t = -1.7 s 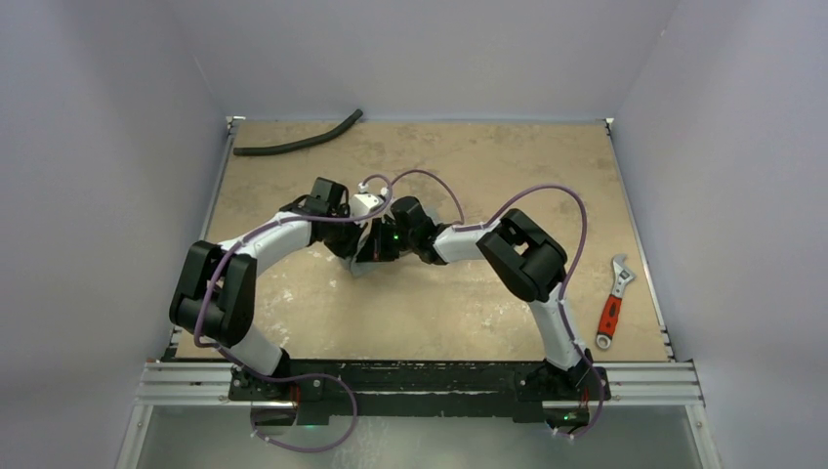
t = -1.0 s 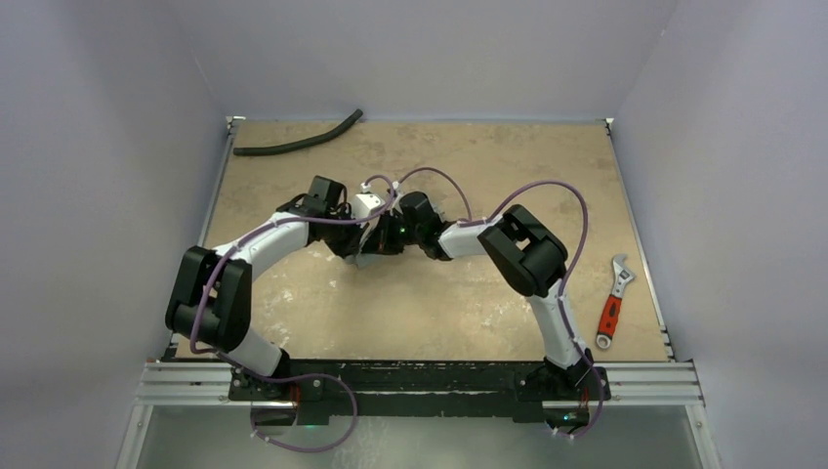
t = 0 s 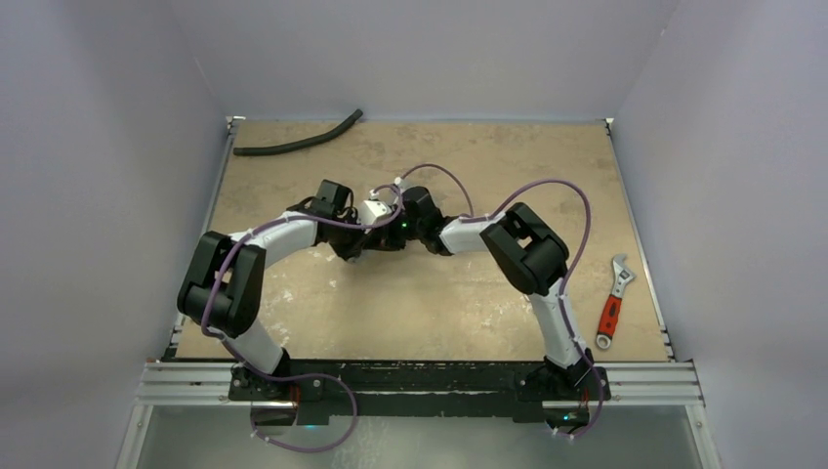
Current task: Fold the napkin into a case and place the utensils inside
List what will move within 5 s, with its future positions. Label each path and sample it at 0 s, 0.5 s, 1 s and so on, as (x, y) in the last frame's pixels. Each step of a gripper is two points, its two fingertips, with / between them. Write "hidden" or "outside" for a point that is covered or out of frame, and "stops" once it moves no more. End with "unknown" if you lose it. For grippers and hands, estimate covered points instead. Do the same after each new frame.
grey cloth napkin: (383, 233) (382, 232) (382, 231) (382, 232) (380, 234) (380, 242) (380, 247) (379, 251) stops
robot's left gripper: (357, 252)/(358, 253) (357, 250)/(358, 252) (357, 251)/(358, 252) (348, 242)/(350, 263) (351, 233)/(339, 268) (367, 247)/(349, 278) (363, 259)/(344, 285) (343, 267)/(316, 293) (354, 253)/(334, 276) (364, 255)/(346, 274) (366, 264)/(348, 283)
robot's right gripper: (364, 245)/(365, 245) (367, 232)/(367, 232) (360, 229)/(360, 229) (361, 227)/(361, 227) (360, 227)/(360, 227) (360, 242)/(360, 242) (353, 258)/(353, 258) stops

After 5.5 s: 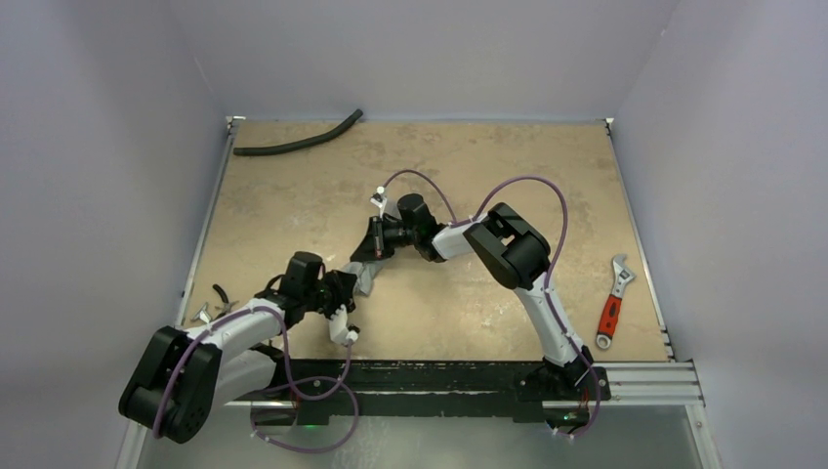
grey cloth napkin: (378, 258) (384, 253) (389, 263) (418, 234) (434, 225) (417, 269) (402, 276) stops
robot's left gripper: (357, 279)/(356, 280) (361, 274)/(360, 276) (357, 286)/(356, 288) (386, 239)/(385, 241) (420, 165)/(420, 167) (377, 259)/(379, 259) (359, 268)/(360, 268) (358, 260)/(359, 259) (358, 260)/(359, 259) (358, 253)/(359, 252) (357, 250)/(358, 249)
robot's right gripper: (352, 262)/(352, 262) (372, 236)/(373, 236) (386, 226)/(386, 226) (390, 187)/(393, 186) (411, 211)/(411, 211) (462, 225)/(465, 225) (419, 283)/(420, 282) (384, 310)/(385, 308) (372, 258)/(374, 256) (365, 298)/(378, 273) (374, 278)/(383, 260)

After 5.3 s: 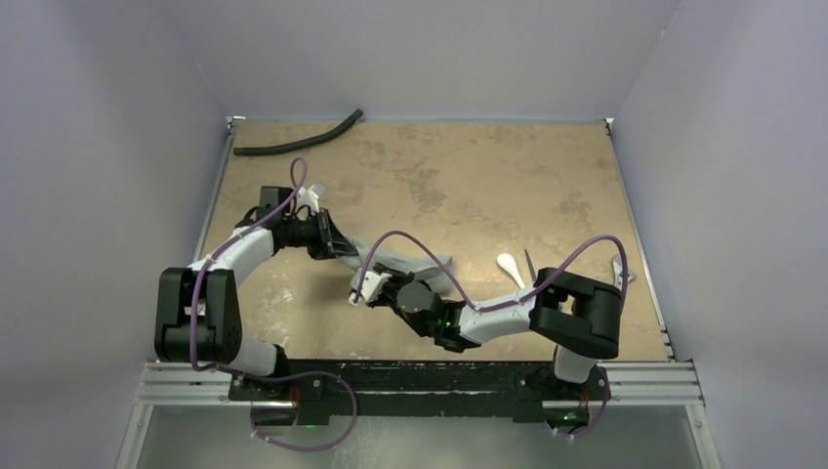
robot's right gripper: (374, 264)/(376, 262) (382, 267)/(396, 247) (397, 281)/(409, 263) (392, 269)/(399, 258) (395, 252)/(403, 243) (378, 230)/(385, 224) (397, 230)/(414, 219) (414, 243)/(428, 213) (389, 264)/(397, 228) (383, 238)/(383, 238) (379, 222)/(379, 222)

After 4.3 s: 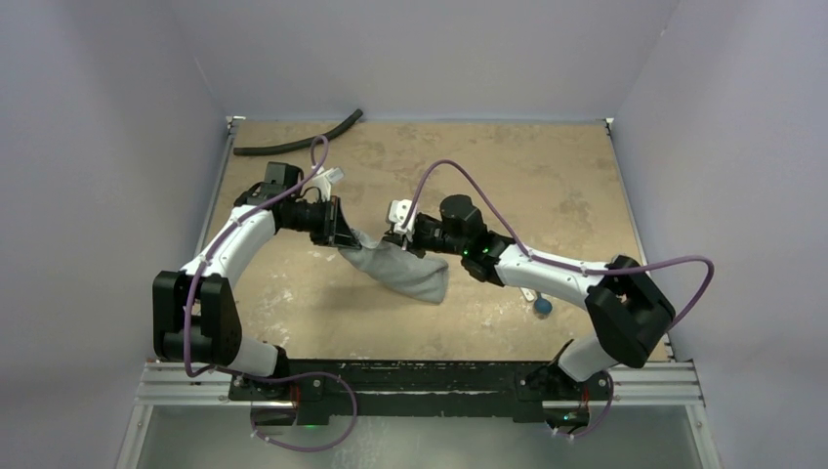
grey cloth napkin: (399, 269) (396, 268) (396, 267) (397, 267) (392, 272) (392, 271) (392, 264) (387, 253) (389, 254) (395, 264) (397, 282)
robot's left gripper: (360, 245)/(361, 245) (358, 244)/(360, 244) (364, 245)/(365, 245) (365, 243)/(366, 244) (363, 248)/(363, 249) (357, 248)/(358, 248) (357, 240)/(358, 240) (357, 233)/(358, 233) (358, 231)/(359, 231) (358, 237)/(359, 238) (356, 261)/(357, 261)
robot's right gripper: (384, 237)/(384, 235) (377, 228)/(377, 228) (376, 219)/(376, 219) (362, 240)/(363, 232) (357, 252)/(356, 230) (394, 218)/(404, 198) (400, 255)/(403, 229) (388, 267)/(388, 243) (387, 271)/(383, 249) (398, 279)/(398, 279) (405, 302)/(405, 301)

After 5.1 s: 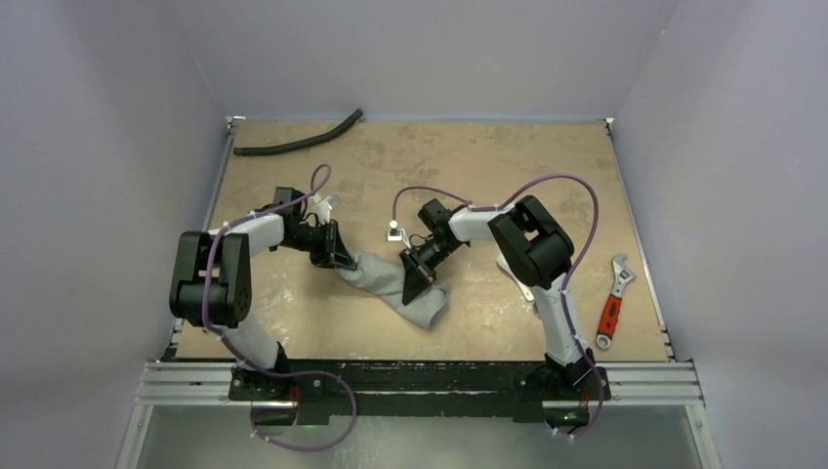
grey cloth napkin: (397, 286) (392, 279) (393, 276) (400, 268) (410, 259) stops
white spoon: (514, 273) (514, 273) (514, 273) (514, 273) (514, 273) (514, 273) (511, 273) (499, 232) (450, 187) (404, 173) (387, 168)
robot's left gripper: (354, 266)/(356, 266) (327, 259)/(351, 257) (318, 231)/(345, 237) (356, 244)/(372, 256) (350, 253)/(365, 265) (337, 240)/(356, 253) (314, 191)/(340, 205) (322, 192)/(346, 203) (385, 200)/(397, 211) (399, 185)/(400, 192) (396, 200)/(396, 200)
robot's right gripper: (404, 301)/(404, 300) (398, 289)/(404, 278) (402, 282)/(415, 264) (428, 258)/(452, 241) (443, 229)/(475, 223) (486, 237)/(517, 245) (495, 264)/(515, 269) (502, 242)/(502, 242) (449, 150)/(449, 150) (396, 168)/(396, 168) (390, 162)/(390, 162)

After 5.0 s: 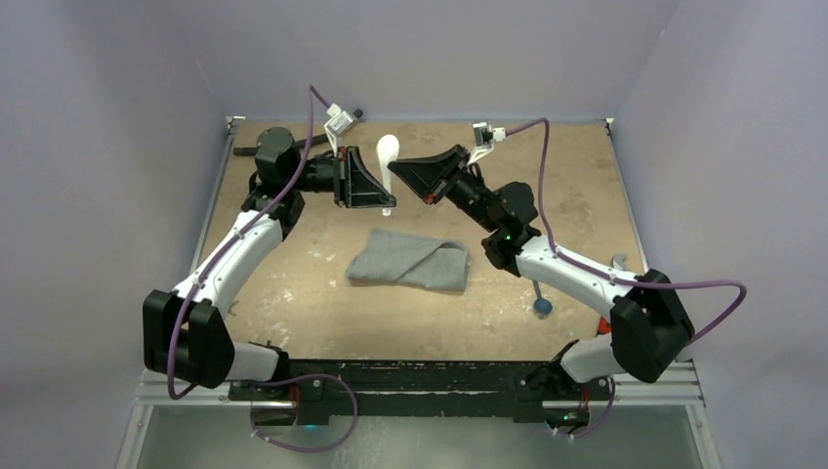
white spoon: (387, 168) (364, 150) (352, 189) (352, 183) (353, 188) (361, 198) (424, 240) (448, 272) (446, 272) (441, 271) (432, 267)
robot's left gripper: (396, 200)/(396, 200) (363, 177)/(364, 179) (333, 172)/(333, 174) (333, 160)/(332, 161) (335, 173)/(334, 174) (338, 169)/(331, 183) (354, 201)/(362, 236) (352, 249)/(361, 258) (355, 260)/(363, 266) stops
robot's right gripper: (390, 162)/(390, 162) (383, 155)/(402, 153) (375, 186)/(394, 194) (362, 208)/(375, 215) (364, 211)/(370, 215) (377, 206)/(377, 206) (446, 252)/(446, 252) (470, 280)/(470, 280) (467, 278)/(467, 278) (459, 276)/(459, 276) (446, 271)/(446, 271)

